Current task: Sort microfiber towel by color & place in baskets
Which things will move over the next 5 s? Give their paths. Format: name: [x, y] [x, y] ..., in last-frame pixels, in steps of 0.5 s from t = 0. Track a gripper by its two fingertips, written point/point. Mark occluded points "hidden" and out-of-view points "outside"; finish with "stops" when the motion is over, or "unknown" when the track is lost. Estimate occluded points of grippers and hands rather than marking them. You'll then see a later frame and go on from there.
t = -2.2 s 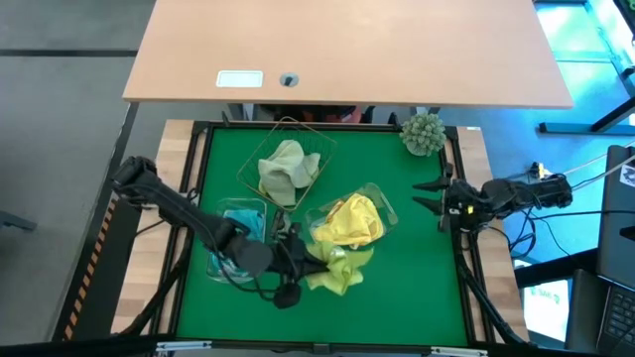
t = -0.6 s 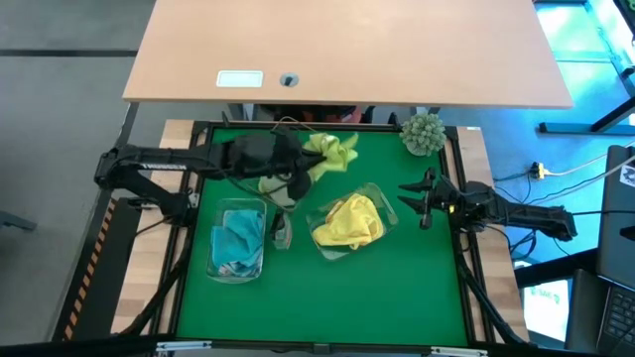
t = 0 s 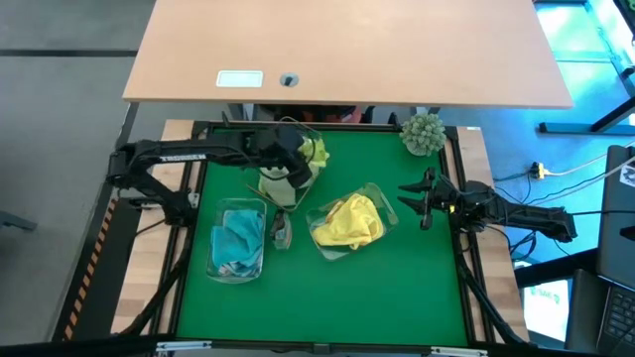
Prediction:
lime green microfiber towel: [310, 155] [306, 161] [304, 161] [303, 162] stops
robot's left gripper: [305, 155]/[305, 155] [305, 164]/[306, 164] [302, 169]/[302, 169] [301, 168]/[305, 174] [298, 164]/[303, 171] [307, 149]/[311, 158] [292, 144]/[295, 154] [232, 151]/[232, 164] [241, 172]/[240, 185] [235, 186]/[233, 198] [240, 191]/[238, 203]

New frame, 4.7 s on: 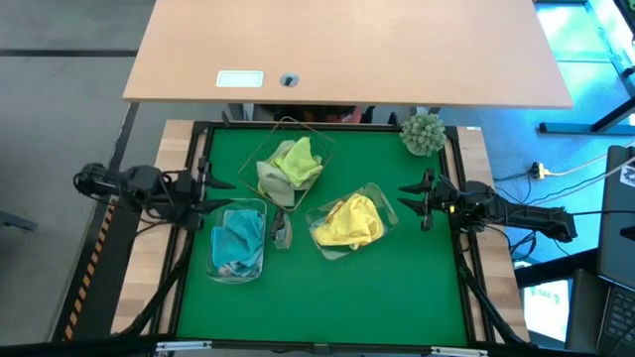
robot's left gripper: [236, 189]/[234, 201] [241, 190]/[240, 202] [248, 185]/[249, 196] [253, 190]/[253, 200] [255, 195]/[254, 205] [255, 193]/[255, 203] [255, 193]/[255, 203] [254, 198]/[253, 208] stops

